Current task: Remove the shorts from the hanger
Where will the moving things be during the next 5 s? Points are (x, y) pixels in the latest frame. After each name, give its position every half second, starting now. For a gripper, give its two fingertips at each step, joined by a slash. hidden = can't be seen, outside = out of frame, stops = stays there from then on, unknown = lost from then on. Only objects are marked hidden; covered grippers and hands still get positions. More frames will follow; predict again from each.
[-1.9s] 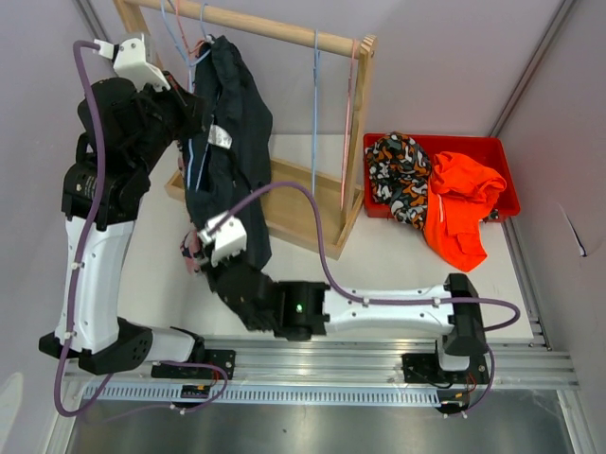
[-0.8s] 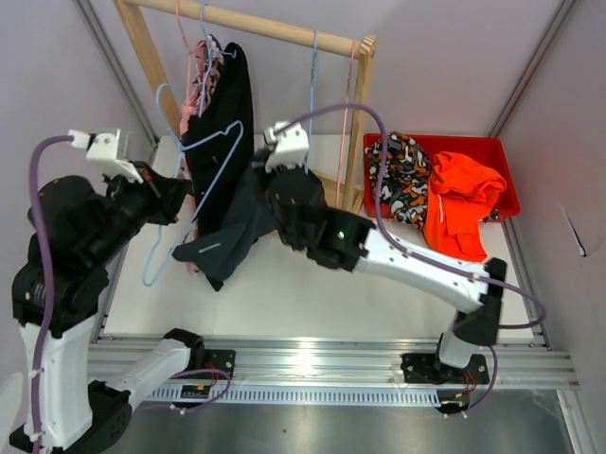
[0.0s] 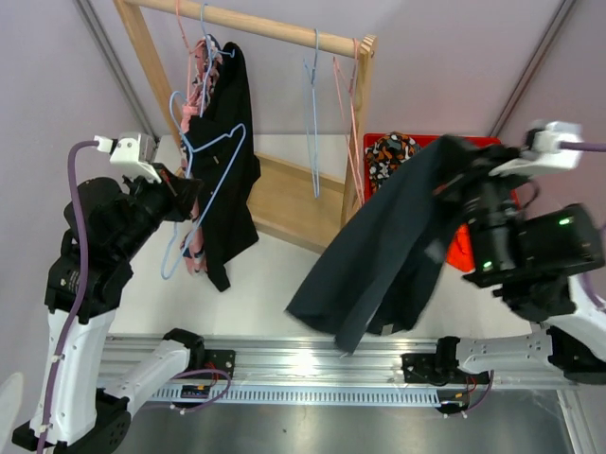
dark grey shorts: (393, 246) (454, 163) (459, 149) (442, 170) stops
blue hanger: (201, 185) (208, 176) (215, 157) (233, 114) (257, 104) (275, 101) (279, 100) (285, 103) (284, 103) (281, 100) (279, 96)
blue hanger: (312, 114) (311, 114) (318, 114) (314, 113) (304, 109) (306, 102) stops
robot's left gripper: (200, 181)/(200, 181) (205, 171)/(205, 171) (219, 166)/(219, 166) (229, 101)/(229, 101) (295, 95)/(295, 95) (251, 99)/(279, 102) (186, 73)/(222, 73) (192, 75)/(224, 74) (206, 79)/(227, 78) (212, 77)/(220, 76) (217, 77)/(217, 77)
robot's right gripper: (443, 135)/(443, 135) (557, 2)/(557, 2) (471, 125)/(472, 125) (439, 158)/(470, 172) (416, 202)/(448, 210) (420, 208)/(451, 217) (421, 213)/(453, 221) stops

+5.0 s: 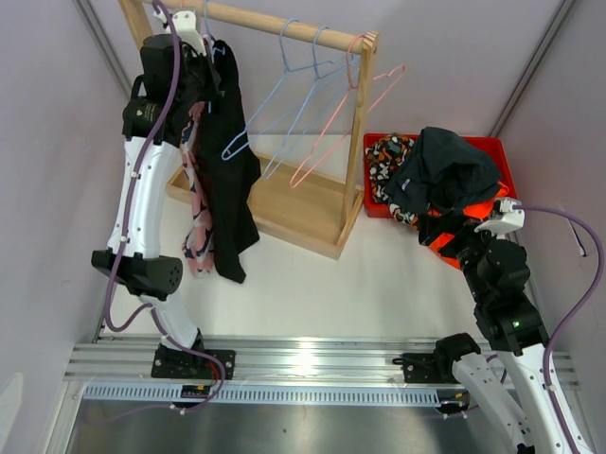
black shorts: (227, 166) (222, 171) (221, 180) (223, 193) (226, 207) (237, 227) (235, 231) (274, 296) (402, 211) (435, 174) (427, 173)
blue hanger: (278, 96) (284, 109) (288, 107) stops
blue hanger: (210, 90) (199, 86) (190, 93) (189, 104) (189, 115) (194, 131) (187, 183) (187, 186) (191, 188) (195, 182) (203, 158)
blue hanger: (309, 105) (310, 112) (308, 111) (312, 112) (316, 114) stops
robot's left gripper: (217, 77)/(217, 77) (203, 70)/(203, 70) (196, 86)/(196, 86) (197, 94)/(197, 94) (191, 96)/(191, 96) (201, 113)/(201, 113) (197, 170)/(197, 170) (184, 162)/(184, 162) (196, 178)/(196, 178) (202, 169)/(202, 169) (210, 140)/(210, 140)
robot's right gripper: (421, 214)/(453, 222) (399, 193)/(429, 194) (226, 212)/(266, 187) (155, 246)/(195, 219) (188, 225)/(188, 225) (216, 311)/(216, 311) (225, 188)/(225, 188) (267, 282)/(267, 282) (454, 127)/(454, 127) (495, 45)/(495, 45) (422, 189)/(422, 189)

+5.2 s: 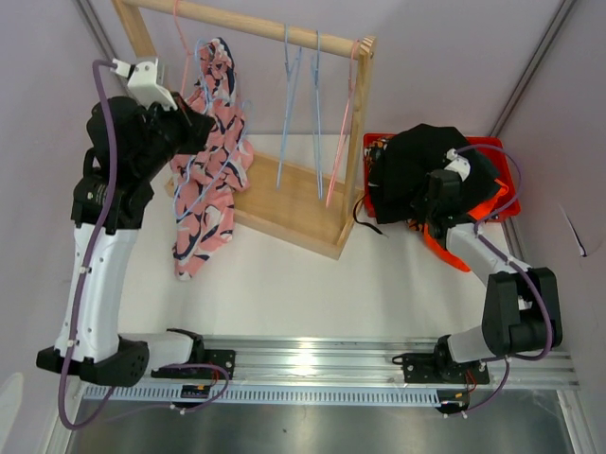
black shorts: (428, 173) (424, 175) (422, 191) stops
pink patterned shorts: (208, 158) (208, 158) (208, 158) (208, 158) (208, 158) (209, 158) (212, 159) (215, 153) (234, 166) (227, 170) (216, 169)
blue hanger: (208, 140) (248, 97) (257, 102) (263, 104) (265, 101) (262, 101) (262, 101) (262, 101) (259, 100) stops
pink hanger: (193, 90) (193, 90) (193, 90) (193, 90) (193, 90) (193, 89) (191, 88) (193, 87) (200, 106) (191, 112) (182, 113)
robot's left gripper: (213, 120)/(213, 120) (252, 76)/(252, 76) (245, 98)/(266, 99) (148, 78)/(179, 72) (175, 82)/(199, 77) (187, 83)/(201, 80) (195, 83)/(195, 83) (204, 78)/(204, 78) (208, 107)/(208, 107) (202, 113)/(202, 113) (191, 117)/(191, 117)
robot's right gripper: (421, 194)/(421, 195) (424, 184)/(453, 199) (417, 204)/(446, 216) (414, 210)/(444, 221) (413, 215)/(443, 225) (410, 216)/(441, 226) (411, 216)/(441, 226) (373, 195)/(403, 189) (216, 220)/(251, 188) (157, 256)/(191, 223) (157, 255)/(193, 224)

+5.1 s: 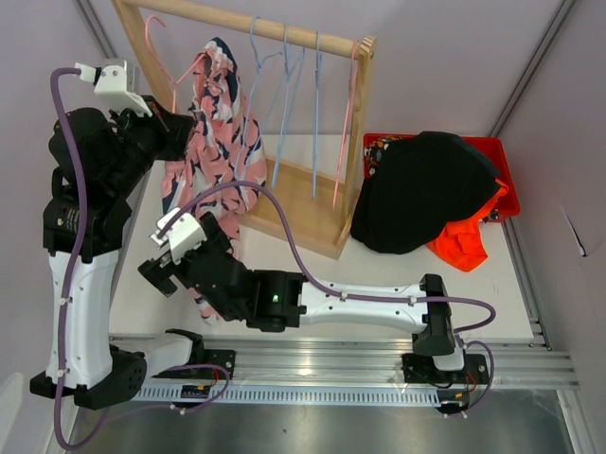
pink patterned shorts: (213, 168) (221, 166) (225, 172) (227, 184) (243, 232) (259, 277) (364, 208) (435, 175) (447, 170) (451, 207) (455, 201)
blue hanger: (288, 109) (291, 109) (287, 109) (288, 109) (291, 109) (289, 109) (302, 103) (284, 108) (293, 107) (272, 97) (284, 97)
pink hanger: (180, 113) (180, 113) (184, 121) (191, 135) (181, 160) (181, 128) (184, 130) (192, 139) (191, 138) (198, 103) (221, 82)
blue hanger: (317, 114) (317, 114) (316, 114) (315, 114) (317, 114) (318, 114) (334, 109) (323, 113) (315, 113) (306, 109) (308, 103)
pink hanger: (347, 123) (347, 123) (347, 123) (347, 123) (347, 123) (347, 123) (344, 121) (343, 121) (342, 121) (333, 116) (338, 115)
robot's left gripper: (191, 118)/(191, 118) (191, 121)/(191, 121) (194, 120)/(194, 120) (201, 129)/(201, 129) (192, 181)/(192, 181) (183, 122)/(183, 122) (189, 130)/(189, 130) (199, 139)/(199, 139) (197, 138)/(197, 138) (201, 103)/(201, 103) (229, 79)/(229, 79)
robot's right gripper: (155, 258)/(192, 227) (157, 240)/(171, 230) (185, 289)/(185, 289) (194, 275)/(194, 275) (212, 198)/(212, 198) (246, 280)/(246, 280) (435, 103)/(435, 103) (516, 13)/(516, 13) (526, 17)/(526, 17) (426, 162)/(450, 177) (411, 183)/(440, 194)

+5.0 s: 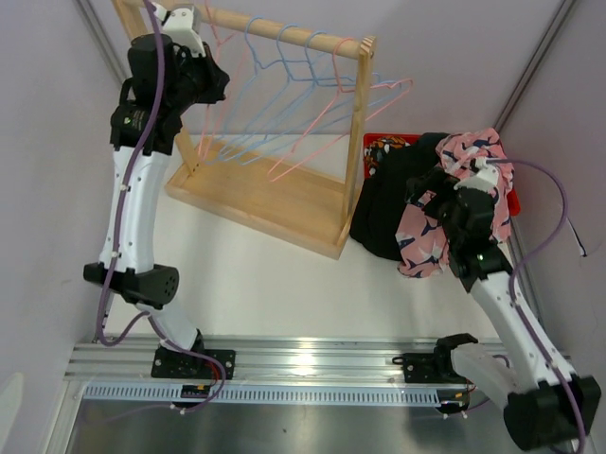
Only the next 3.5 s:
blue hanger: (284, 97) (284, 97) (292, 109) (300, 109) (290, 109) (295, 109) (293, 109) (298, 109)
blue hanger: (260, 95) (259, 96) (260, 102) (272, 102) (264, 102) (266, 102) stops
pink hanger: (220, 80) (235, 94) (232, 93) (237, 93) (229, 91) (236, 91) (234, 92) (240, 92)
blue hanger: (309, 103) (305, 106) (312, 113) (317, 113) (324, 113) (322, 113) (317, 113) (316, 113)
robot's left gripper: (227, 77)/(227, 77) (225, 100)/(247, 99) (181, 137)/(221, 137) (187, 234)/(221, 235) stops
robot's right gripper: (412, 180)/(441, 193) (396, 211)/(428, 217) (419, 212)/(451, 217) (434, 238)/(465, 246) (446, 245)/(479, 254) stops

